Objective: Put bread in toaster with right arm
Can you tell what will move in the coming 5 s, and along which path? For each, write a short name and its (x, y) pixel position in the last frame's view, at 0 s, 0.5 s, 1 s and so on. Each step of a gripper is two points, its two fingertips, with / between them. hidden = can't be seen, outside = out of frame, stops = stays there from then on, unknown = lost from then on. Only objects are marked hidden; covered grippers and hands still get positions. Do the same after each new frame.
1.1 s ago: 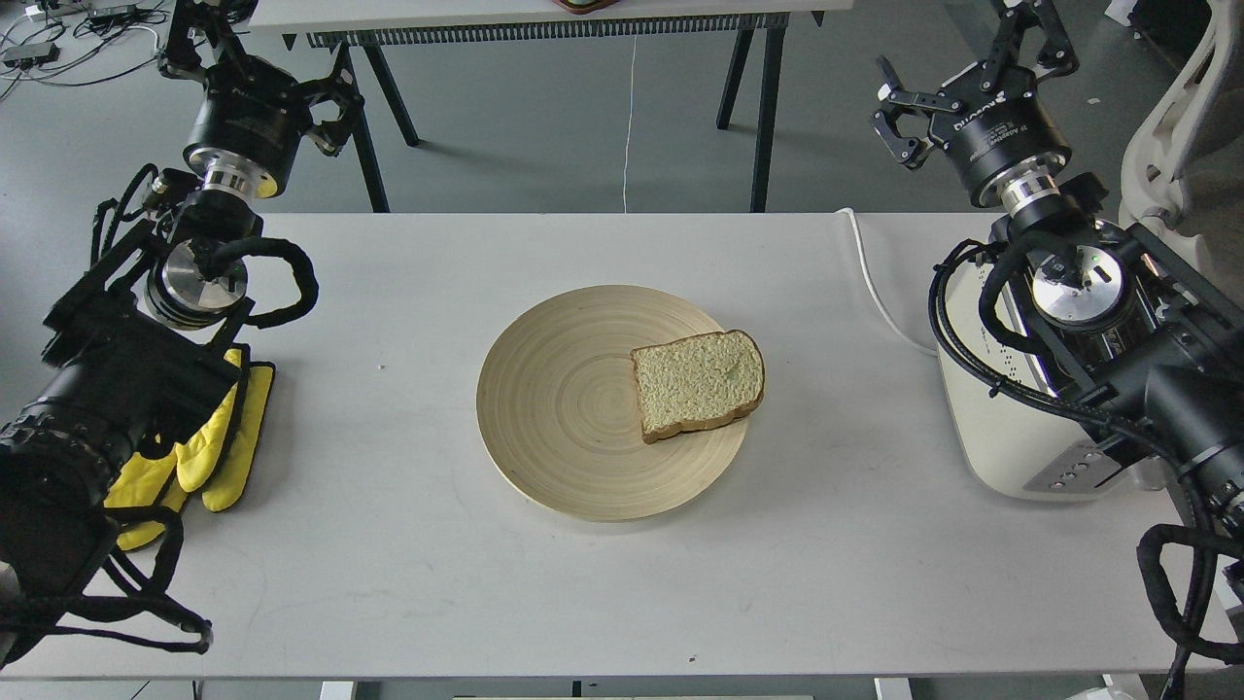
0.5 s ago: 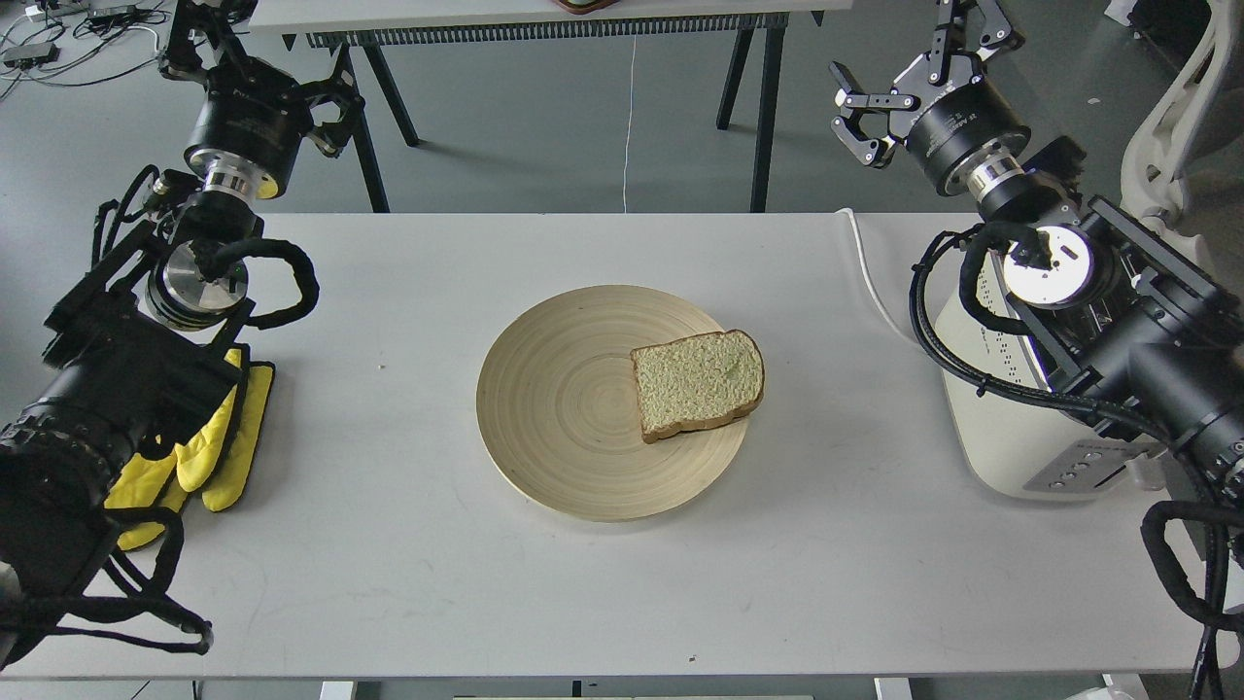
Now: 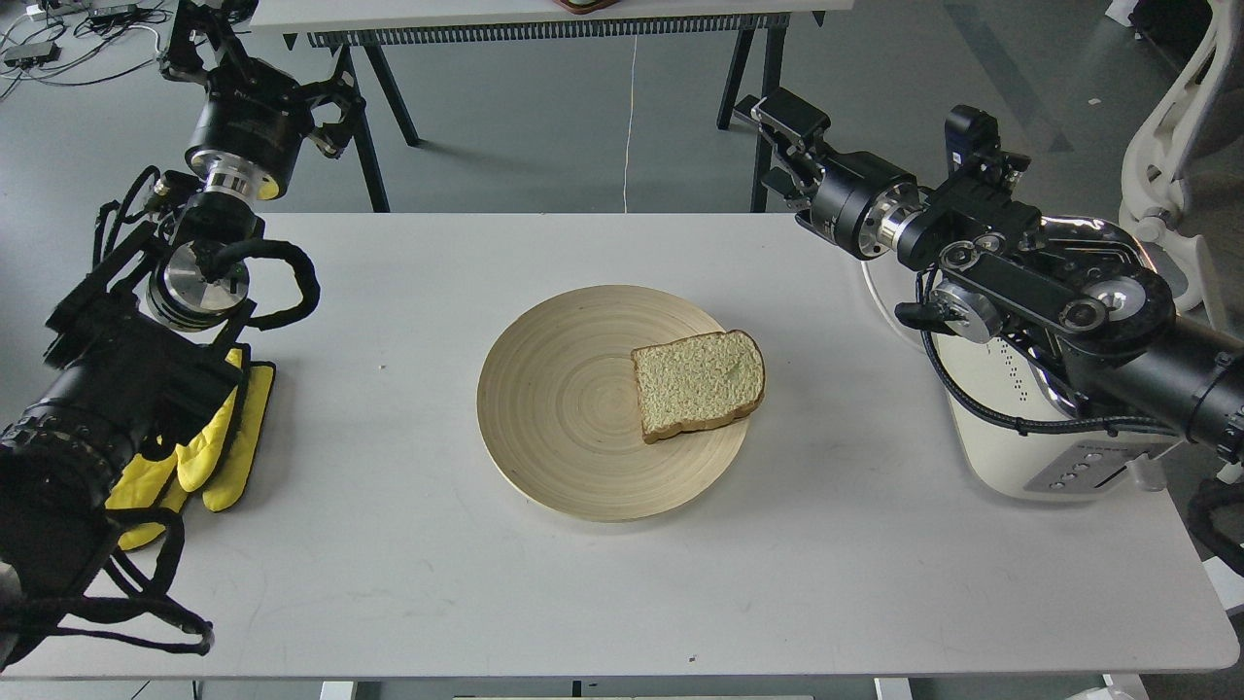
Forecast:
slice of bread: (696, 383) (696, 383) (696, 383) (697, 383) (702, 382) (703, 374) (718, 353) (757, 275) (898, 193) (1072, 209) (1116, 240)
robot's right gripper: (751, 104)/(772, 170) (734, 252)/(781, 275) (720, 323)/(766, 336) (737, 351)/(768, 361) (751, 354)/(760, 356) (750, 344)/(750, 344) (761, 335)/(761, 336) (783, 274)/(783, 274) (951, 123)/(951, 123) (1125, 144)/(1125, 144) (1185, 191)/(1185, 191)

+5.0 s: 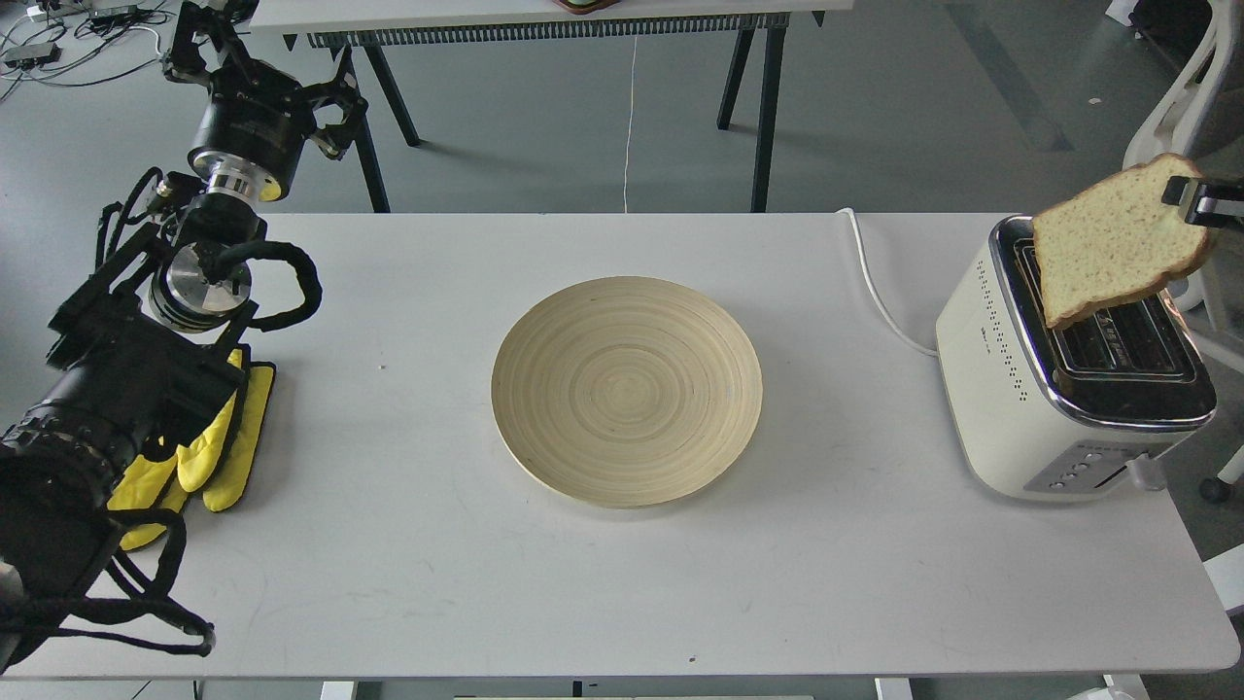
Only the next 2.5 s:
slice of bread: (1118, 241) (1141, 252) (1132, 265) (1117, 290) (1101, 296) (1086, 302)
robot's right gripper: (1185, 191)/(1185, 191) (1204, 193)/(1204, 193) (1191, 208)/(1191, 208) (1155, 243)/(1173, 244) (1114, 208)/(1211, 216) (1060, 10)/(1104, 77)

